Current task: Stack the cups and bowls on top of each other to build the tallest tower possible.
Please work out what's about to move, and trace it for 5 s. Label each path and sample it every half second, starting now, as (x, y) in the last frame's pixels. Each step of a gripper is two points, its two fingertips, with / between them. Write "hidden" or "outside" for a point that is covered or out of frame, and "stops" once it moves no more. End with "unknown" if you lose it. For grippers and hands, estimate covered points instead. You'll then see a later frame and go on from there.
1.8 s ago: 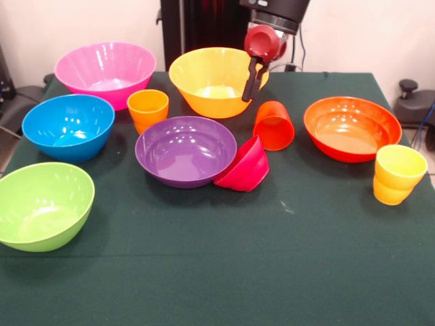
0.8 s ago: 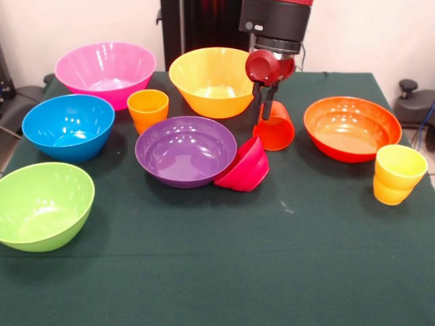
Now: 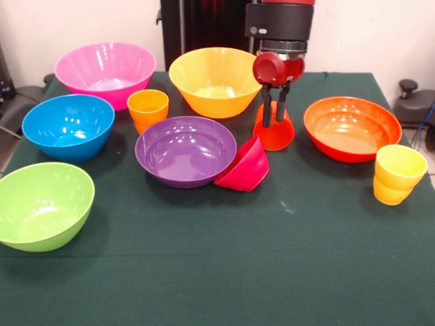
gripper: (279, 124)/(269, 127) (287, 117)/(278, 120) (273, 112)/(264, 114) (264, 110)/(255, 111) (265, 122)/(252, 124) (280, 128)/(265, 130) (294, 133)/(277, 135) (291, 126)/(277, 127) (277, 123)/(265, 124) (262, 124)/(249, 123) (264, 129)/(250, 128)

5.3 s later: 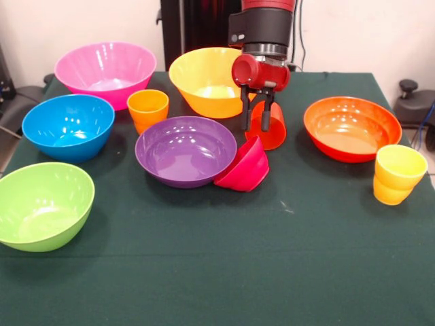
small red bowl: (244, 166) (244, 166) (244, 166) (244, 167) (244, 168) (253, 164) (250, 165) (248, 161) (239, 155) (227, 161) (225, 176)
shallow purple bowl: (186, 151) (186, 151) (186, 151) (186, 151) (184, 151) (176, 150) (170, 153) (170, 153) (169, 153) (165, 153) (163, 153)
gripper: (264, 133)/(250, 132) (264, 133)/(250, 133) (265, 137)/(251, 137) (263, 145)/(249, 145) (265, 153)/(250, 154) (264, 158)/(263, 158) (266, 160)/(266, 160) (259, 155)/(259, 155) (246, 148)/(246, 148) (230, 155)/(230, 155) (226, 170)/(226, 170)

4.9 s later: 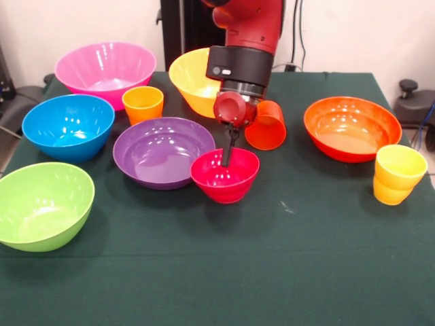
small red bowl: (225, 175) (225, 183) (230, 187) (230, 187) (229, 187) stops
gripper: (227, 168)/(227, 168) (228, 177)/(228, 177) (228, 174)/(221, 177) (228, 174)/(221, 176) (229, 170)/(221, 171) (224, 162)/(214, 161) (185, 149)/(173, 149) (167, 137)/(152, 138) (181, 140)/(166, 141) (193, 134)/(178, 135) (197, 128)/(181, 129)

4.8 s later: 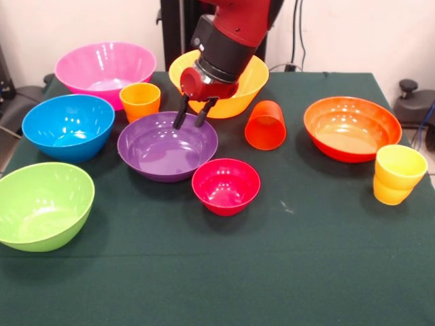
shallow purple bowl: (168, 146) (169, 146) (175, 143) (179, 141) stops
gripper: (195, 130)/(180, 132) (198, 126)/(182, 127) (204, 127)/(189, 129) (210, 128)/(195, 130) (213, 127)/(197, 129) (214, 127)/(199, 129) (217, 126)/(202, 128) (226, 121)/(212, 123) (227, 117)/(212, 119) (225, 119)/(211, 121) (224, 121)/(210, 124)

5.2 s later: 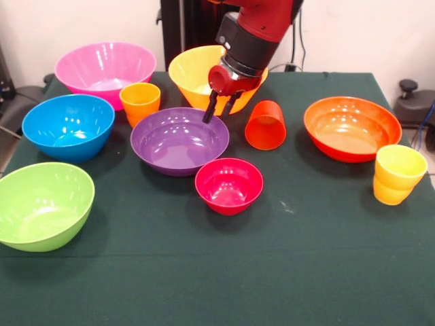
small red bowl: (229, 186) (229, 186) (229, 186) (229, 186) (240, 189) (246, 191) stops
shallow purple bowl: (179, 141) (179, 141) (179, 141) (178, 143) (187, 139) (187, 133) (172, 121) (160, 113) (157, 112) (177, 108) (198, 106)
gripper: (223, 122)/(209, 125) (221, 124)/(208, 128) (212, 128)/(212, 128) (210, 129)/(210, 129) (213, 122)/(213, 122) (208, 114)/(208, 114) (189, 104)/(189, 104) (185, 99)/(185, 99) (190, 99)/(190, 99) (216, 92)/(216, 92) (236, 89)/(236, 89)

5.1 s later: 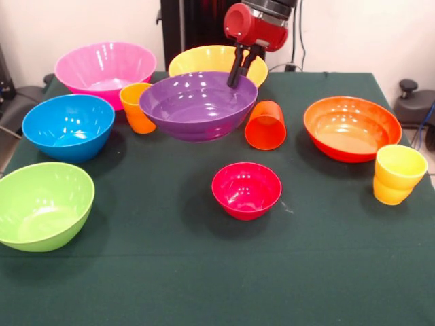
shallow purple bowl: (198, 106) (202, 107) (217, 114) (229, 117) (241, 124) (241, 126) (227, 132) (228, 140) (235, 146) (241, 149) (238, 148)
gripper: (236, 89)/(236, 89) (238, 90)/(238, 90) (249, 96)/(249, 96) (261, 99)/(261, 99) (273, 103)/(273, 103) (274, 106)/(274, 106) (259, 113)/(259, 113) (256, 122)/(256, 122) (260, 127)/(260, 127) stops

